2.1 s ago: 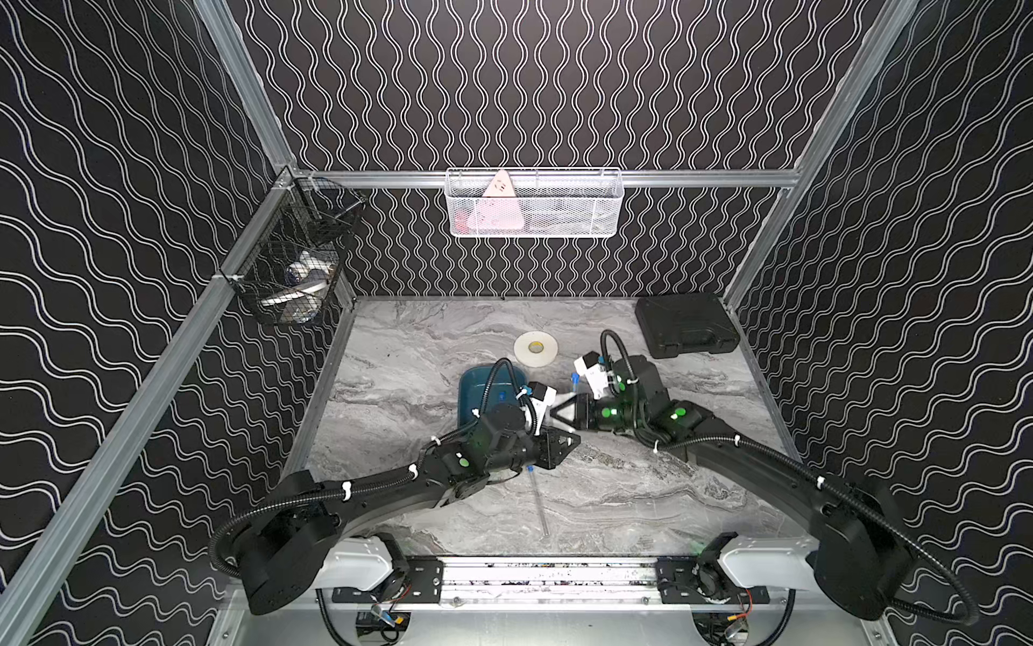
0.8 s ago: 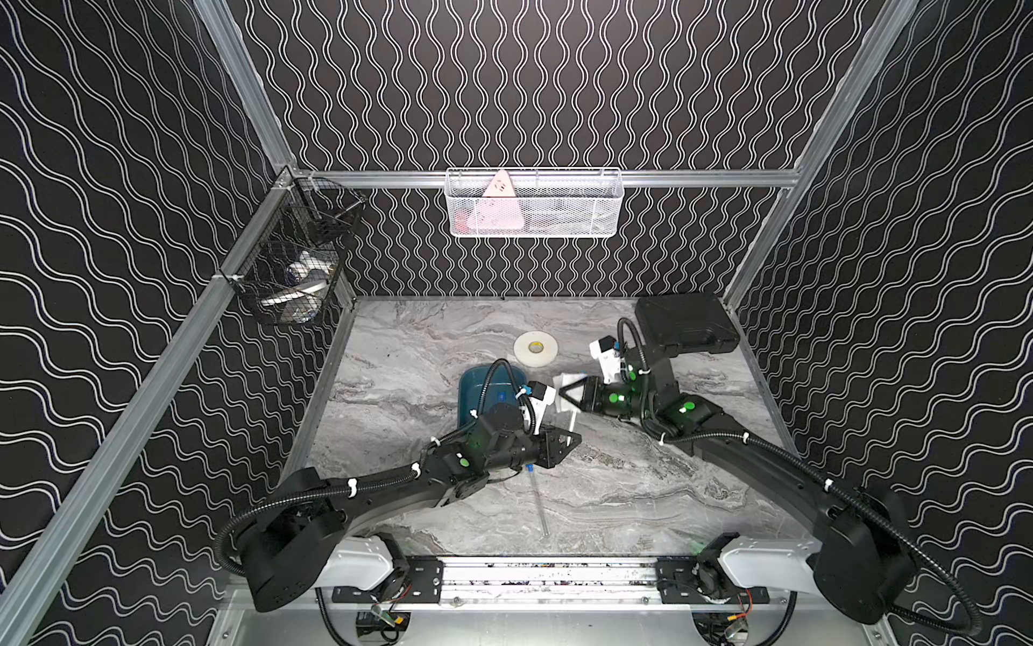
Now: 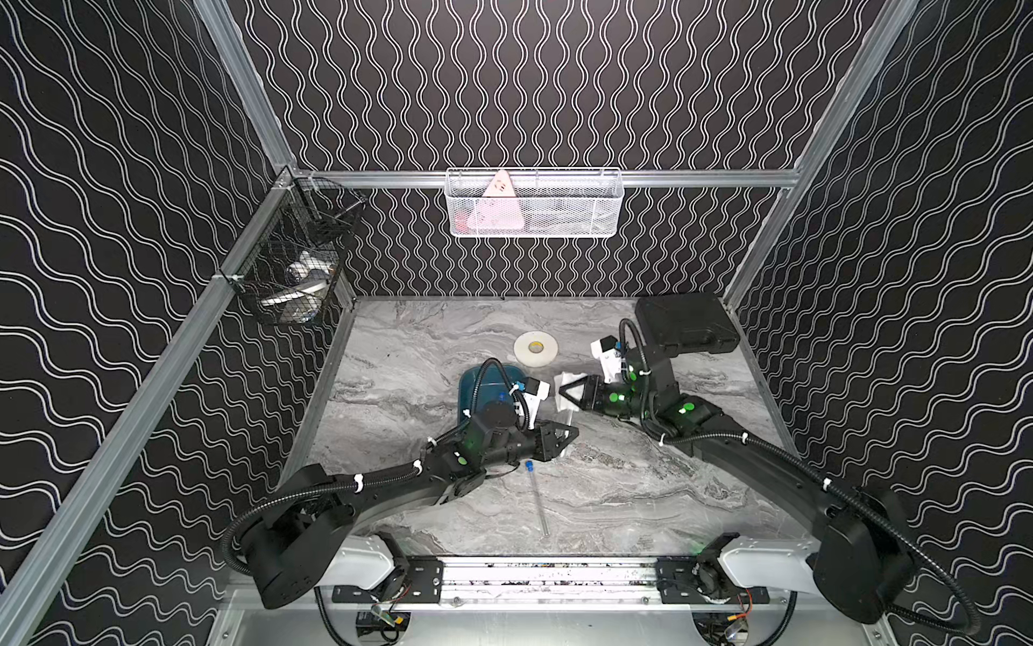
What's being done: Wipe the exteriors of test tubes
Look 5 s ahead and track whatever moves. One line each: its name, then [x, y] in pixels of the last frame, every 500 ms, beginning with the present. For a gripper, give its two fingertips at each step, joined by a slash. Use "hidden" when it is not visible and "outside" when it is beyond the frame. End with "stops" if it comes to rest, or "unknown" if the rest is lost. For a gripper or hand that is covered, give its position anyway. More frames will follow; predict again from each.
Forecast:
blue-capped test tube: [570, 417] [568, 428] [569, 420] [570, 409] [570, 406] [570, 403] [568, 399] [566, 406] [563, 420] [565, 405] [567, 389]
white wipe: [570, 391] [570, 405] [566, 401] [568, 391] [566, 396] [564, 401] [562, 405] [563, 394] [559, 411] [560, 405] [561, 399]
robot's right gripper: [560, 391]/[564, 392] [557, 419]/[561, 421] [553, 394]/[557, 395] [560, 388]/[563, 389] [553, 416]/[557, 417] [553, 382]/[557, 384] [552, 403]/[555, 404] [552, 399]/[555, 400] [551, 404]/[555, 405] [551, 396]/[554, 397] [545, 412]/[549, 413]

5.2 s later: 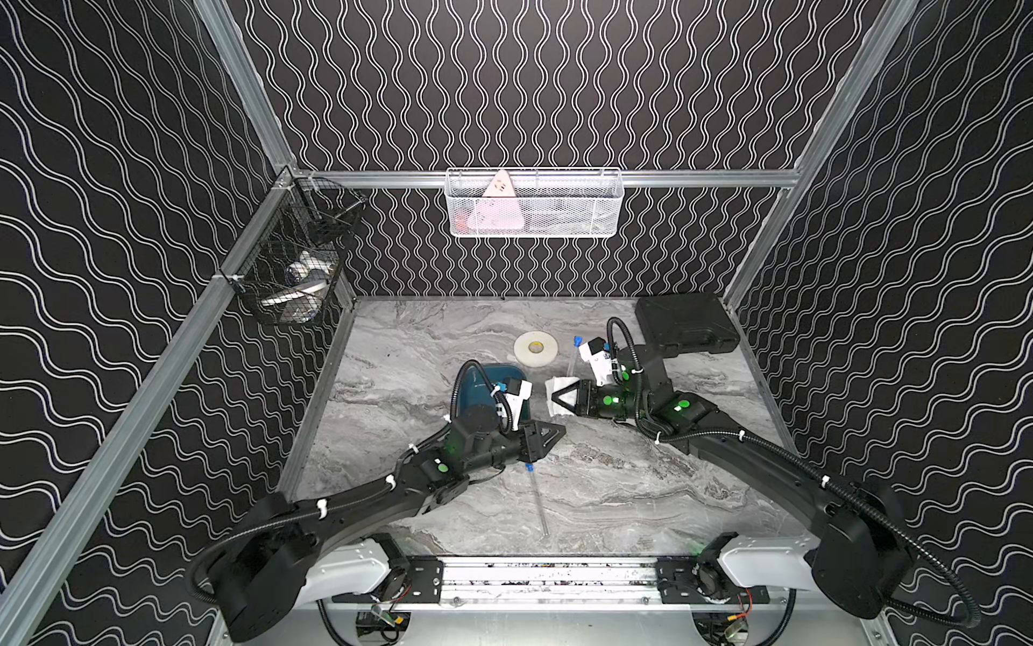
blue-capped test tube: [568, 381] [563, 404] [547, 420] [538, 422] [538, 419] [533, 424] [539, 415] [542, 423] [544, 427] stops
white wipe: [562, 396] [558, 424] [550, 440] [545, 440] [542, 432] [539, 440] [539, 430] [540, 442] stops
robot's left gripper: [557, 429]/[565, 430] [540, 408]/[556, 410] [547, 406]/[559, 408] [550, 402]/[555, 402] [546, 402]/[551, 402] [546, 404]/[550, 403] [545, 396]/[549, 395] [546, 404]/[551, 403] [535, 388]/[544, 386] [543, 387]/[548, 386] [543, 387]/[546, 386]
robot's right gripper: [553, 397]/[556, 398] [547, 435]/[551, 435] [540, 442]/[543, 442] [536, 445]/[540, 445] [533, 428]/[537, 428] [530, 446]/[534, 446] [530, 428]/[533, 428] [533, 449]/[535, 449] [537, 454]/[540, 454] stops

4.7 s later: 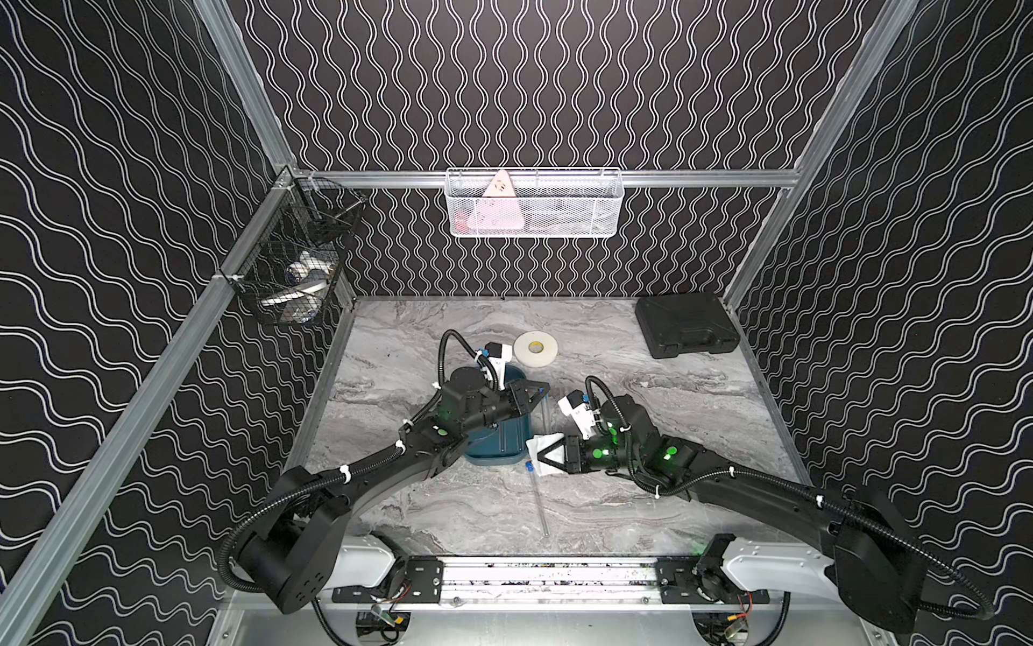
white wipe: [546, 454] [541, 441] [539, 437] [540, 437] [541, 438] [541, 438] [542, 425] [537, 444] [537, 438] [537, 445] [536, 432]
robot's right gripper: [539, 457]/[541, 457] [533, 442]/[537, 442] [531, 437]/[534, 437] [534, 441]/[536, 441] [533, 439]/[536, 439] [534, 439]/[536, 439] [534, 431]/[537, 431] [533, 460]/[536, 460] [530, 421]/[533, 421] [531, 461]/[534, 460] [526, 415]/[528, 415]

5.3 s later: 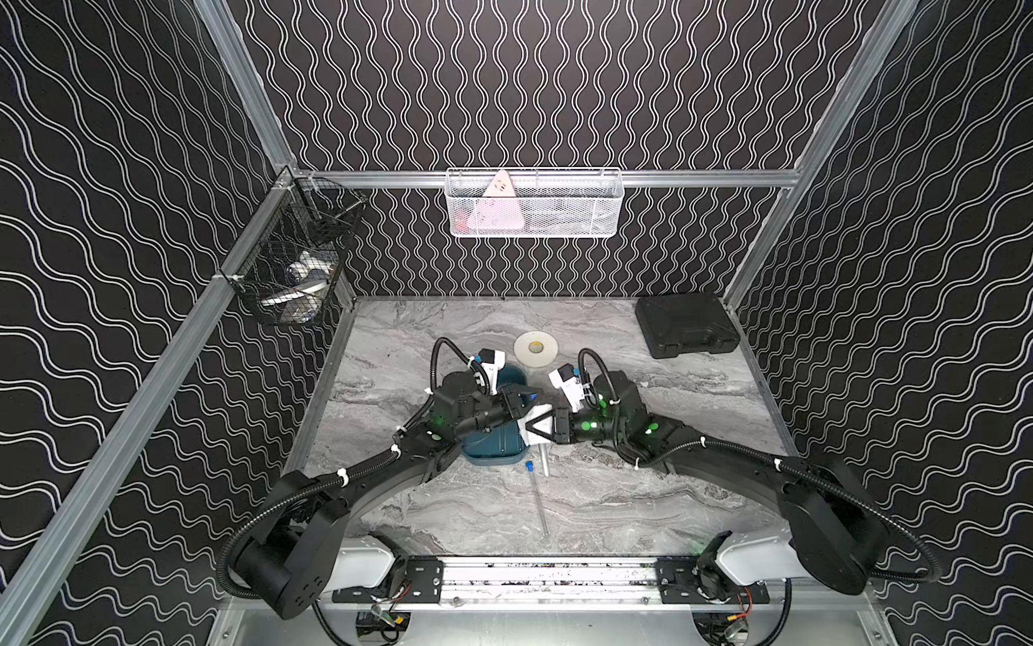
blue-capped test tube: [539, 436] [522, 412] [507, 415] [506, 422] stops
white wipe: [536, 425] [548, 474] [576, 462] [587, 457] [589, 460] [596, 466] [615, 468] [601, 471] [599, 466] [604, 464] [613, 469]
robot's left gripper: [538, 392]/[541, 390] [523, 367]/[526, 365] [505, 374]/[510, 373] [510, 388]/[514, 387] [508, 390]/[515, 387] [500, 371]/[512, 367] [484, 398]/[497, 396] [507, 439]/[520, 438] [564, 465]/[580, 471] [585, 450]/[601, 456] [600, 457]/[602, 457]
robot's right gripper: [527, 428]/[529, 428] [541, 487]/[545, 487] [573, 459]/[576, 459] [579, 458]/[582, 459] [581, 460]/[584, 462] [577, 452]/[602, 459] [586, 437]/[628, 446] [571, 441]/[606, 450] [574, 437]/[601, 445] [585, 436]/[607, 443] [587, 438]/[609, 445]

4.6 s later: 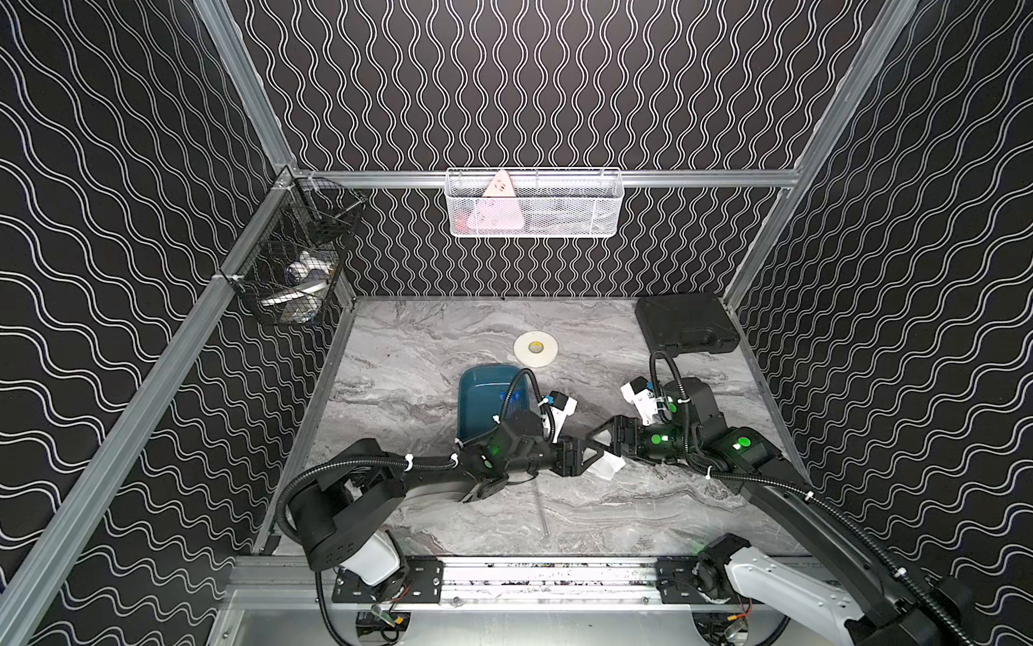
blue-capped test tube: [537, 499] [537, 499] [537, 499] [537, 499] [537, 499] [537, 499] [537, 497] [544, 484] [564, 450] [576, 419] [573, 410]
white wipe: [605, 464] [609, 469] [590, 463] [576, 467] hidden hidden hidden hidden hidden [573, 470] [573, 470]
robot's left gripper: [587, 447]/[603, 453] [598, 457]/[599, 457] [587, 454]/[588, 455] [565, 438]/[583, 444] [503, 419]/[525, 421] [465, 430]/[490, 429] [463, 431]/[489, 431] [469, 434]/[495, 434] [493, 443]/[514, 444] [556, 457]/[572, 458] [578, 444]/[584, 444]
robot's right gripper: [586, 438]/[609, 446] [589, 435]/[612, 443] [602, 426]/[631, 437] [604, 430]/[631, 440] [573, 470]/[596, 470] [537, 488]/[551, 485] [530, 492]/[540, 489] [539, 490]/[543, 489] [566, 455]/[570, 455] [573, 407]/[577, 409] [571, 401]/[575, 402]

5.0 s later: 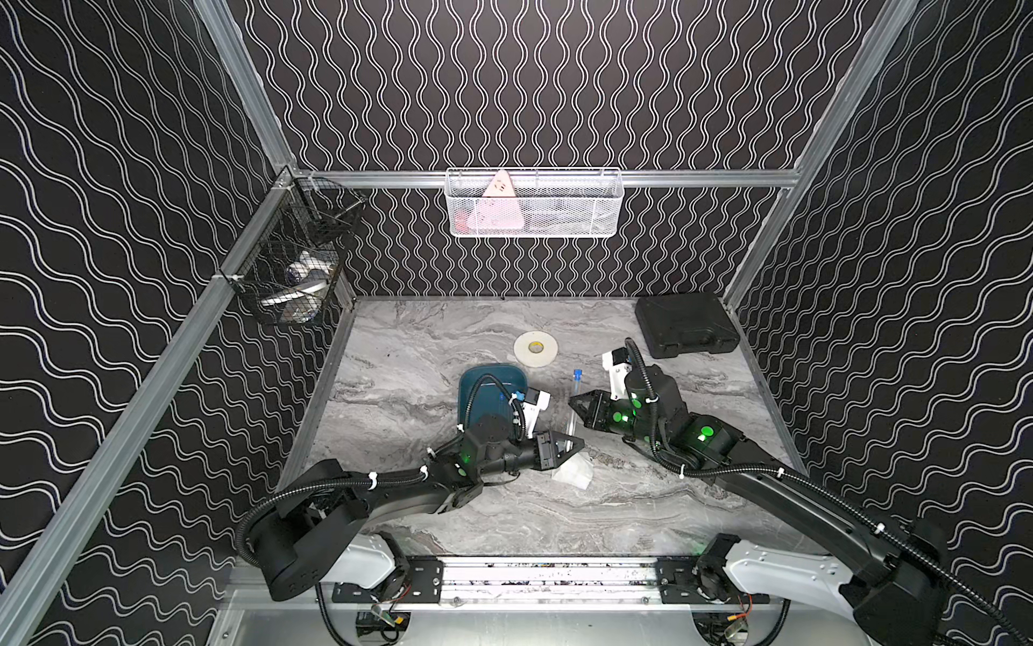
blue-capped test tube: [573, 410] [572, 411] [566, 413] [551, 413] [546, 417] [547, 422] [557, 426] [568, 418] stops
white wipe: [573, 470] [573, 470] [573, 470] [573, 470] [575, 455] [579, 431] [564, 384] [555, 384] [567, 412] [558, 418] [563, 423]
robot's left gripper: [578, 444]/[584, 444] [577, 440]/[582, 441] [576, 443]/[578, 443] [553, 439]/[556, 440] [547, 445]/[550, 445] [546, 446]/[550, 447] [556, 457]/[560, 458] [570, 448]/[573, 449] stops
robot's right gripper: [571, 401]/[575, 402] [570, 403]/[575, 404] [561, 401]/[582, 405] [578, 431]/[609, 435] [575, 461]/[596, 461] [584, 436]/[585, 436] [571, 350]/[572, 350] [562, 363]/[563, 363] [586, 405]/[587, 405] [576, 403]/[589, 409] [557, 414]/[565, 417]

